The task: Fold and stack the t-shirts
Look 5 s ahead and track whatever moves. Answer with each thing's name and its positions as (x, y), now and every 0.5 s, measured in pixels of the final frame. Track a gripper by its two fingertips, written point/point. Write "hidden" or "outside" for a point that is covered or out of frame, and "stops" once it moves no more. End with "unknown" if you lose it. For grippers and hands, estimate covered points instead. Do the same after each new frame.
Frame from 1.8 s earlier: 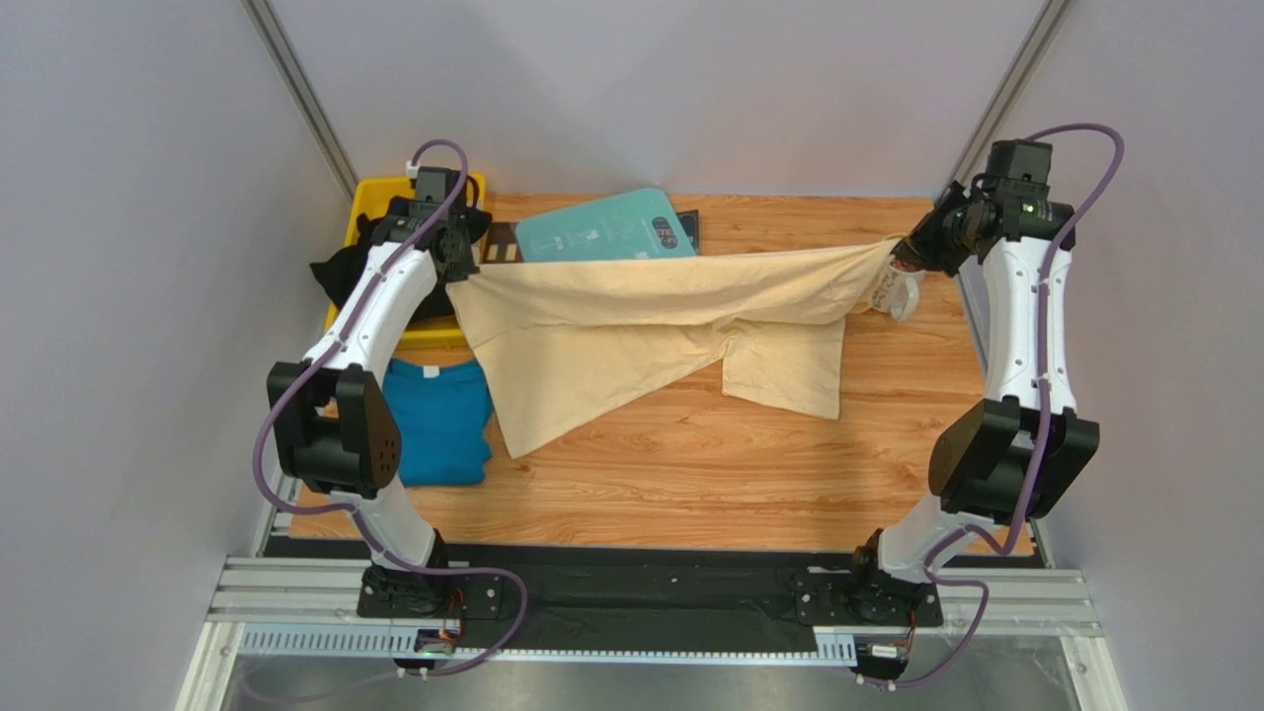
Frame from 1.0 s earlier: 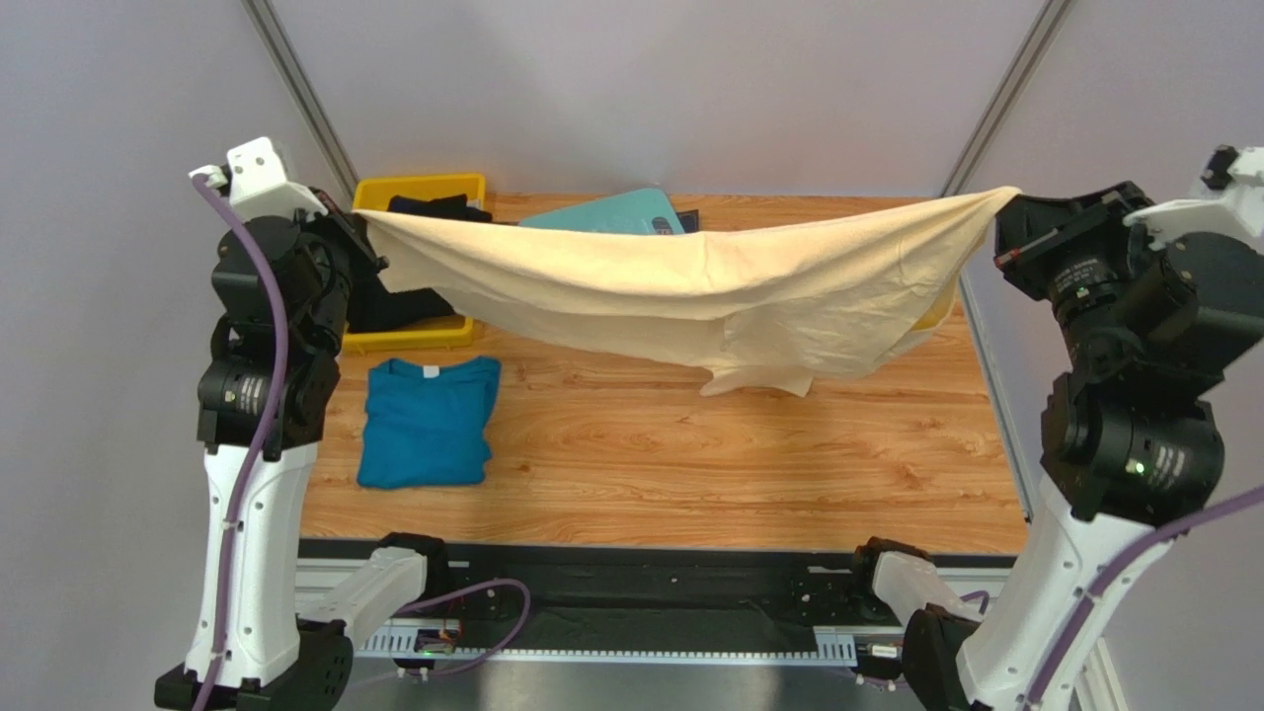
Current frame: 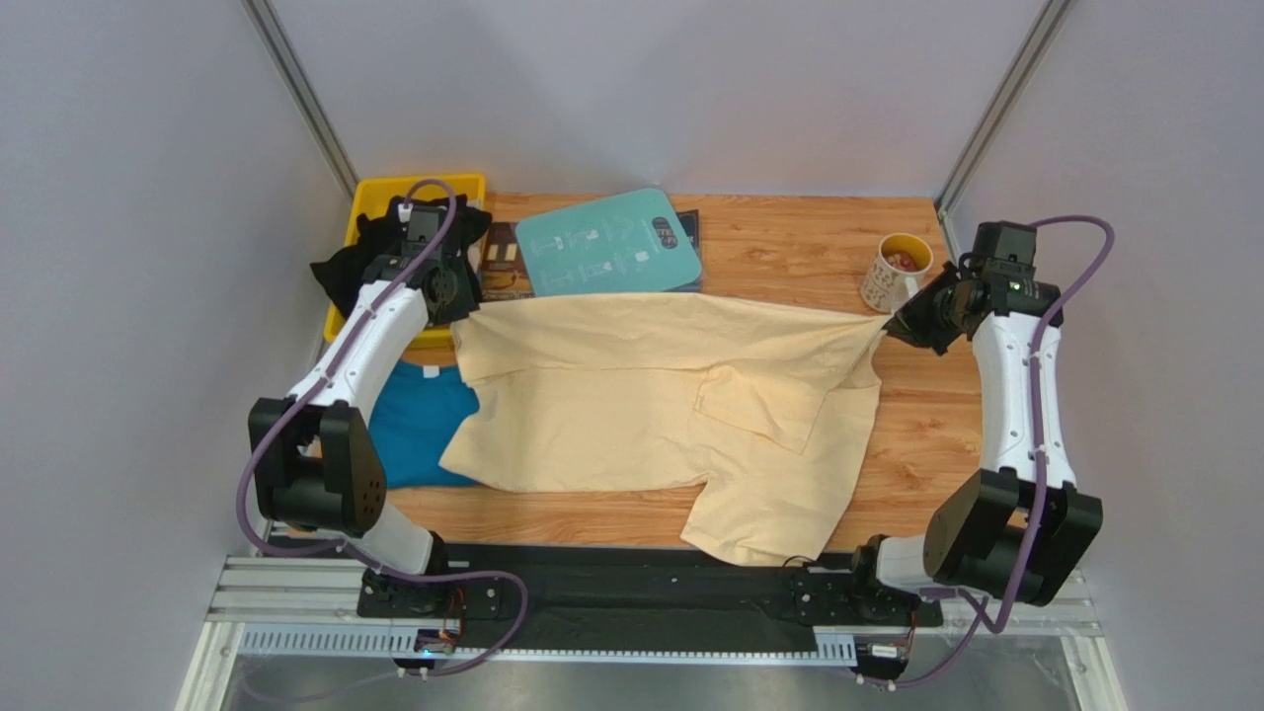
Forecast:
robot's left gripper: (455, 315)/(455, 315) (479, 288)/(479, 288) (469, 276)/(480, 274) (451, 265)/(466, 262) (444, 339)/(461, 335) (451, 411)/(473, 405) (460, 402)/(480, 397) (466, 396)/(484, 391) (460, 399)/(482, 393) (456, 426)/(477, 420) (454, 434)/(476, 430)
robot's right gripper: (889, 328)/(889, 328) (866, 316)/(866, 316) (855, 289)/(864, 299) (862, 264)/(878, 281) (849, 337)/(870, 359) (822, 408)/(845, 434) (811, 472)/(837, 500) (808, 505)/(835, 533) (815, 481)/(842, 508) (821, 458)/(849, 483) (821, 425)/(849, 447)

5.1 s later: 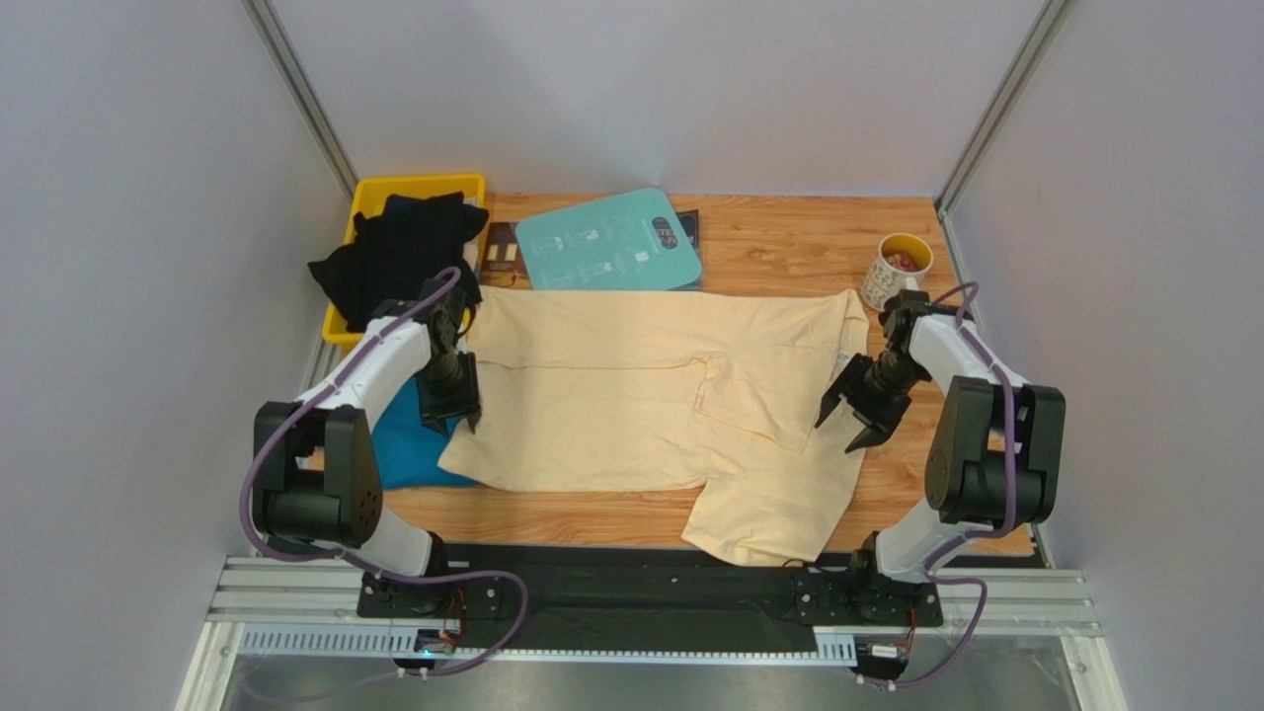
cream t-shirt: (679, 405) (679, 405) (679, 405) (679, 405) (679, 405) (679, 405) (680, 405) (689, 402) (705, 392) stops
robot's left gripper: (448, 434)/(471, 430) (440, 434)/(463, 430) (443, 443)/(465, 437) (441, 459)/(463, 451) (438, 447)/(460, 439) (442, 459)/(462, 452) (453, 458)/(453, 458) (460, 407)/(460, 407) (474, 319)/(474, 319) (495, 303)/(495, 303) (506, 313)/(506, 313)
robot's right gripper: (819, 426)/(846, 448) (811, 421)/(838, 444) (808, 404)/(834, 427) (807, 394)/(833, 416) (806, 393)/(831, 415) (805, 391)/(829, 414) (802, 391)/(826, 414) (804, 397)/(832, 420) (804, 404)/(833, 429) (777, 450)/(809, 471) (771, 503)/(810, 519)

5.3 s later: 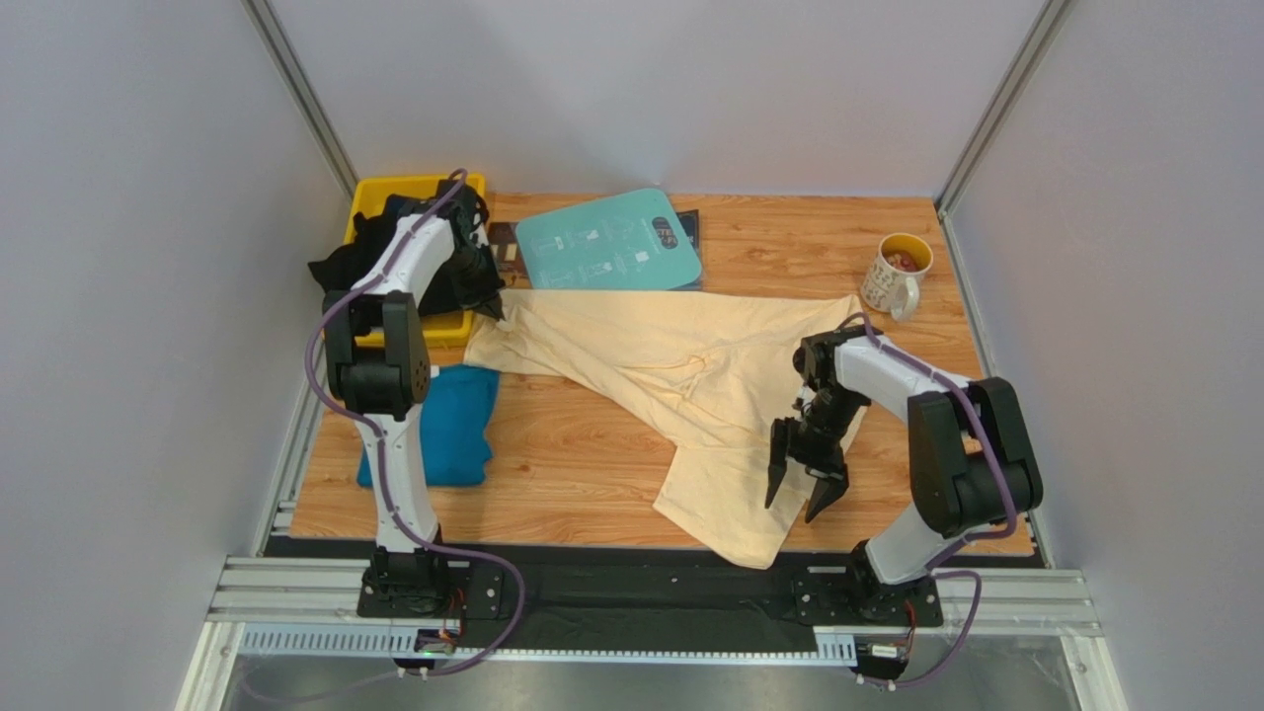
cream t-shirt: (703, 387) (703, 387) (703, 387) (703, 387) (703, 387) (703, 387) (703, 387) (705, 382) (703, 372) (687, 359) (675, 361)
robot's left gripper: (503, 319)/(503, 319) (498, 332)/(498, 332) (507, 333)/(507, 333) (507, 340)/(507, 340) (506, 342)/(506, 342) (506, 342)/(506, 342) (505, 347)/(505, 347) (503, 345)/(503, 345) (494, 338)/(494, 338) (486, 340)/(486, 340) (466, 383)/(466, 383)
robot's right gripper: (768, 506)/(804, 519) (761, 524)/(796, 536) (760, 518)/(788, 528) (757, 526)/(787, 535) (758, 537)/(786, 545) (762, 538)/(782, 542) (769, 538)/(771, 538) (769, 493)/(769, 493) (790, 449)/(790, 449) (806, 386)/(806, 386) (816, 392)/(816, 392)

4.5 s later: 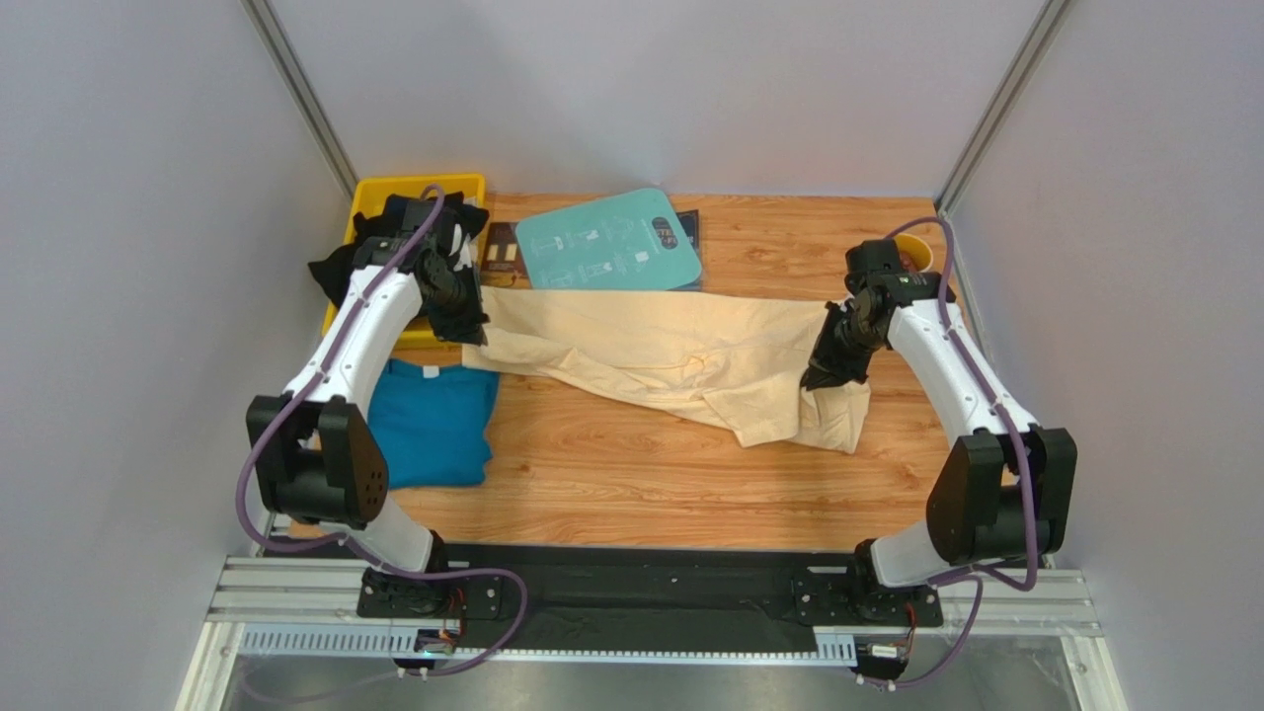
robot's left gripper: (485, 341)/(485, 341) (465, 385)/(465, 385) (456, 408)/(456, 408) (457, 366)/(457, 366) (447, 351)/(447, 351) (446, 355)/(446, 355) (440, 414)/(440, 414) (444, 403)/(444, 403) (455, 342)/(455, 342) (467, 331)/(467, 331) (469, 324)/(472, 324)
robot's right gripper: (806, 385)/(806, 385) (817, 393)/(817, 393) (830, 384)/(830, 384) (840, 314)/(840, 314) (830, 327)/(830, 327) (835, 353)/(835, 353) (841, 382)/(841, 382) (838, 346)/(838, 346) (831, 310)/(831, 310) (825, 328)/(825, 328) (819, 316)/(823, 319)

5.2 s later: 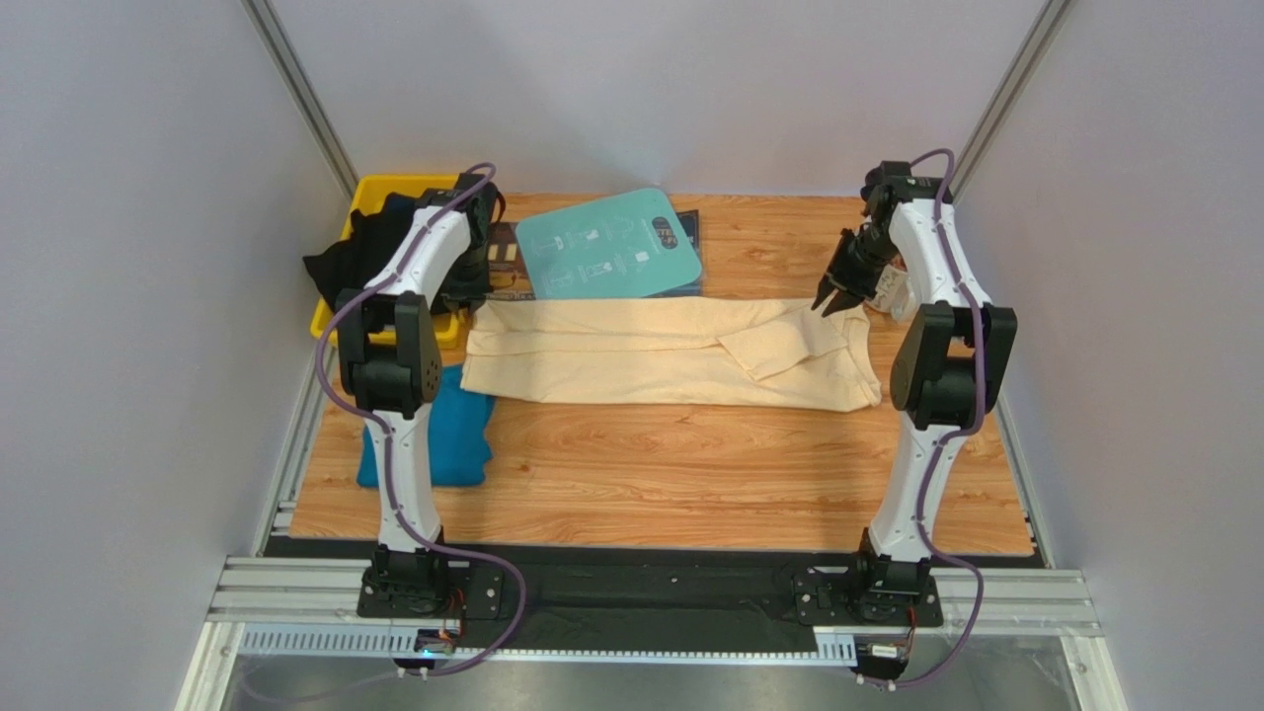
folded blue t-shirt: (427, 423) (427, 423) (427, 423) (425, 432) (417, 438) (415, 440) (415, 440) (415, 440) (415, 441) (419, 445) (435, 450)
robot's left gripper: (458, 316)/(466, 316) (470, 297)/(475, 297) (511, 359)/(516, 359) (530, 388)/(530, 388) (529, 421)/(529, 421) (544, 443)/(544, 443) (580, 436)/(580, 436) (590, 387)/(591, 387) (590, 395)/(590, 395) (604, 416)/(604, 416) (625, 435)/(625, 435)
robot's right gripper: (817, 309)/(825, 314) (816, 316)/(826, 322) (800, 353)/(814, 360) (788, 381)/(788, 382) (778, 349)/(778, 349) (776, 331)/(777, 332) (786, 313)/(794, 317) (808, 304)/(821, 311) (792, 327)/(807, 334) (791, 325)/(791, 325) (790, 292)/(790, 292)

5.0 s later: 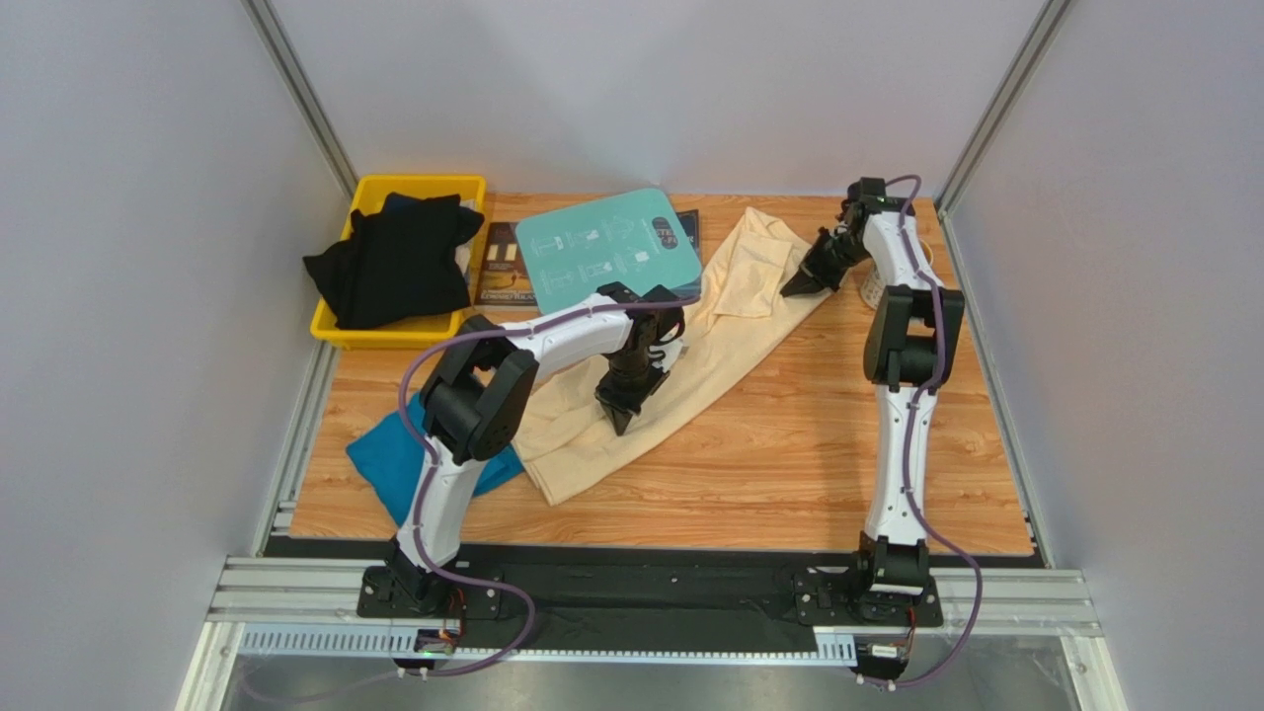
cream t-shirt: (679, 359) (695, 355) (695, 356) (692, 358) (699, 367) (725, 372) (741, 367) (746, 370) stops
robot's left gripper: (623, 433)/(623, 433) (651, 430)/(651, 430) (634, 410)/(636, 411) (586, 417)/(587, 418) (597, 441)/(597, 441) (626, 451)/(626, 451) (643, 452)/(643, 452) (658, 488)/(658, 488) (640, 436)/(643, 439) (573, 350)/(580, 352) (601, 368)/(613, 372)
robot's right gripper: (788, 295)/(788, 295) (796, 264)/(803, 274) (754, 241)/(762, 251) (752, 330)/(765, 338) (747, 349)/(747, 349) (776, 357)/(776, 358) (788, 329)/(790, 330) (775, 345)/(781, 348) (773, 325)/(787, 332) (799, 277)/(813, 287) (791, 346)/(808, 358)

